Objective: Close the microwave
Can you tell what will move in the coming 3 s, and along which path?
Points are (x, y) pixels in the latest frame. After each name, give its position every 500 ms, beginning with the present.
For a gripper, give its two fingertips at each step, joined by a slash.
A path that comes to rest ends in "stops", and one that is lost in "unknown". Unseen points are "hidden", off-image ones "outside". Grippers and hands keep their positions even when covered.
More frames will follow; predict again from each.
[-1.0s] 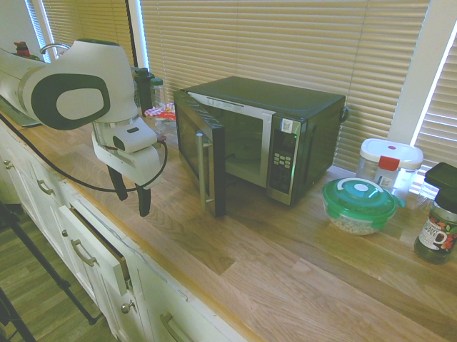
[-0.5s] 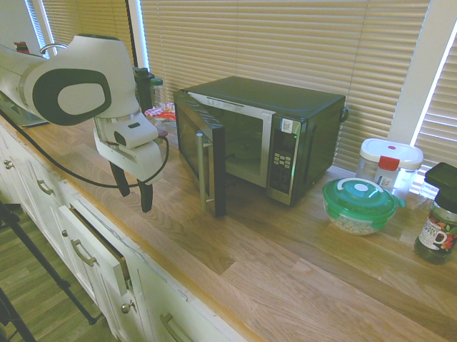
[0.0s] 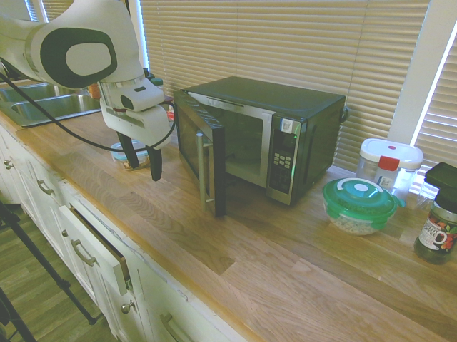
microwave door: (198, 148) (198, 148) (204, 146) (214, 143) (220, 141) stops
robot gripper: (135, 167)/(156, 180) (159, 152)/(180, 163) (183, 140)/(205, 150) (208, 130)/(231, 140) (216, 122)/(241, 131) (223, 134)/(248, 144) (198, 142)/(222, 152)

